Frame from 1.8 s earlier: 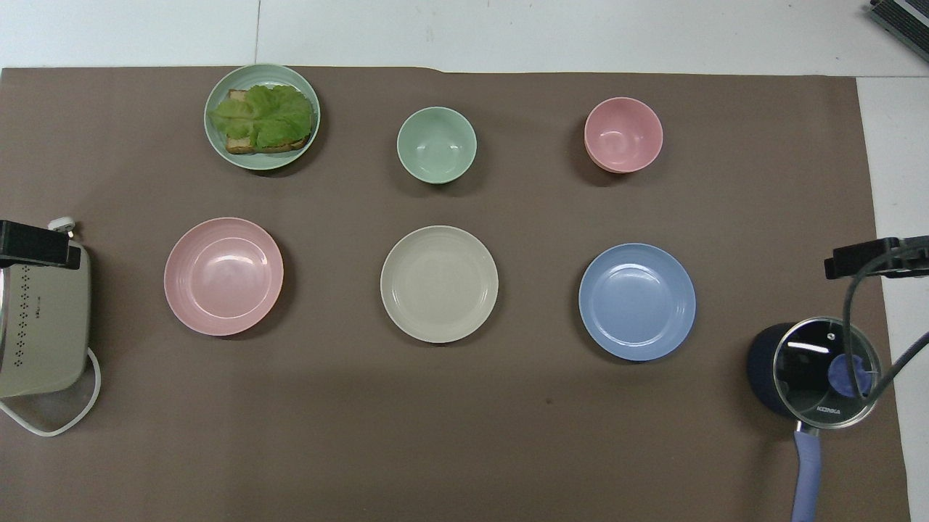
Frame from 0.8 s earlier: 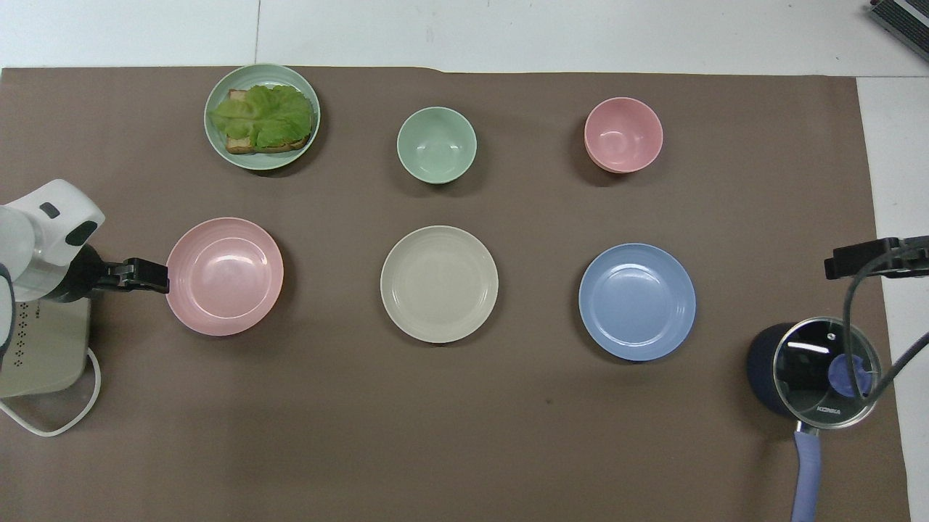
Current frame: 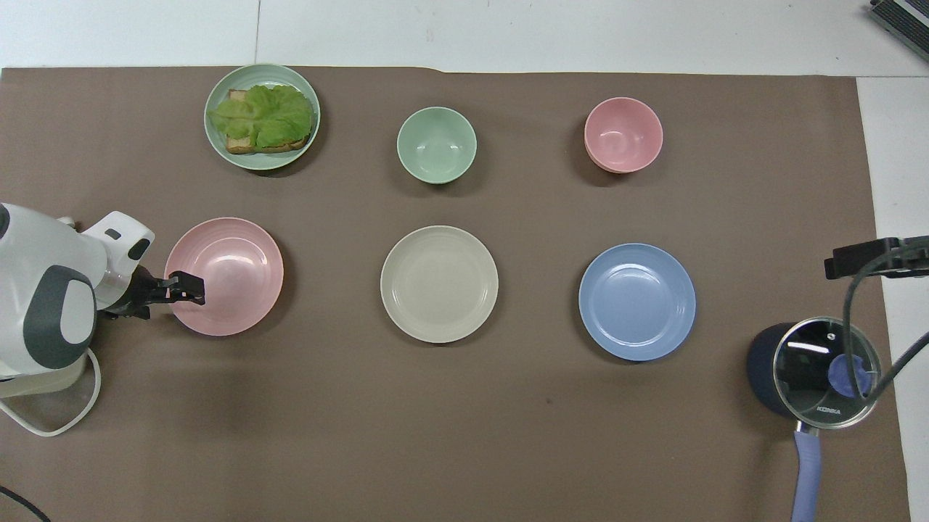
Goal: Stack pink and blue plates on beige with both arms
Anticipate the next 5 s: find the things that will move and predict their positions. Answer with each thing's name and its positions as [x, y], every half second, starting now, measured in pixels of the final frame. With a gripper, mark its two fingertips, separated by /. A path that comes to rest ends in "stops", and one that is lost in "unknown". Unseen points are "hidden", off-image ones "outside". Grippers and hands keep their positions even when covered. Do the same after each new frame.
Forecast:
pink plate: [224, 276] [224, 276] [236, 273] [308, 267] [406, 283] [442, 294] [441, 289] stops
robot's left gripper: [198, 296]/[147, 310] [192, 307]/[171, 316] [177, 297]/[174, 298] [239, 286]/[236, 287] [345, 300]/[342, 301] [392, 312]/[390, 312] [388, 306]/[386, 307] [394, 297]/[373, 305] [357, 258]/[308, 278] [197, 214]/[133, 235] [131, 210]/[52, 224]
robot's right gripper: [915, 266]/[833, 268] [915, 266]/[833, 268] [915, 266]/[833, 268] [917, 265]/[835, 267] [915, 263]/[833, 265] [915, 263]/[833, 265] [915, 263]/[833, 265] [915, 263]/[833, 265] [903, 263]/[823, 265] [808, 273]/[742, 279] [746, 291]/[693, 298]

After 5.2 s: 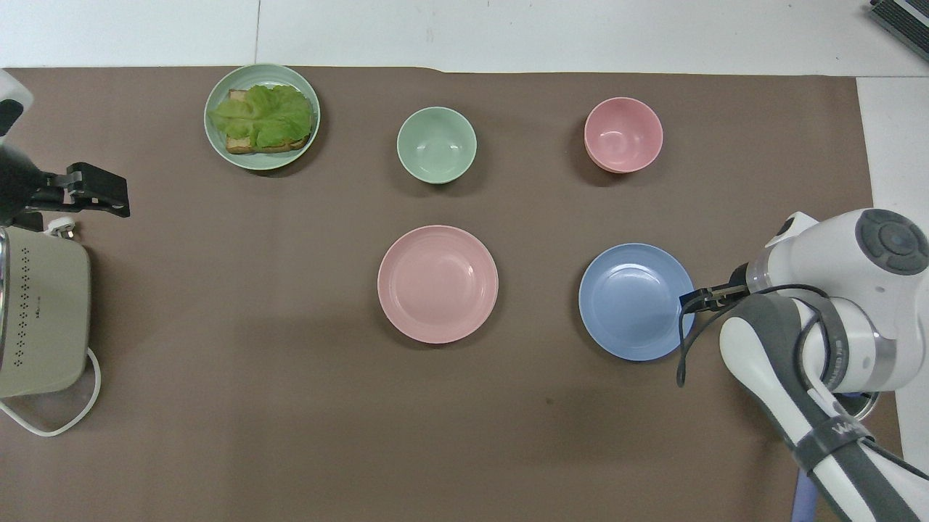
blue plate: [637, 302] [637, 302] [637, 304] [640, 321] [649, 294] [570, 274] [466, 266] [442, 275] [441, 291] stops
robot's left gripper: [119, 207]/[38, 221] [105, 209]/[19, 223] stops
robot's right gripper: [740, 297]/[688, 305] [729, 309]/[680, 317] [710, 314]/[680, 319] [696, 314]/[693, 314] [719, 283]/[716, 284] [639, 265]/[636, 266] [532, 271]/[530, 271] [504, 288]/[502, 287] [502, 304]/[500, 303] [504, 305]/[498, 304] [544, 274]/[495, 272]

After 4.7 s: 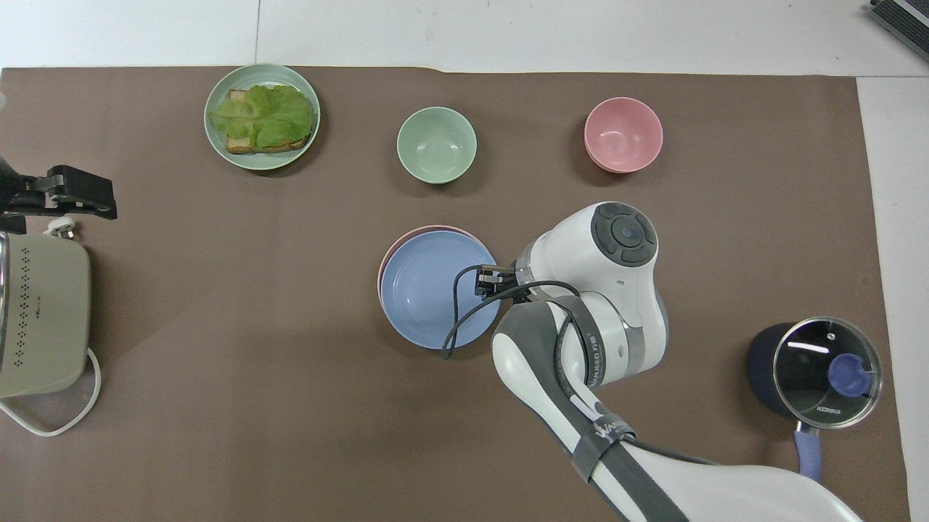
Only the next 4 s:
robot's right gripper: [514, 300]/[488, 296] [593, 243]/[537, 242] [697, 222]/[630, 221] [789, 247]/[714, 243] [888, 273]/[812, 270] [924, 267]/[844, 265] outside/[859, 270] [909, 278]/[824, 280] [910, 280]/[825, 283]

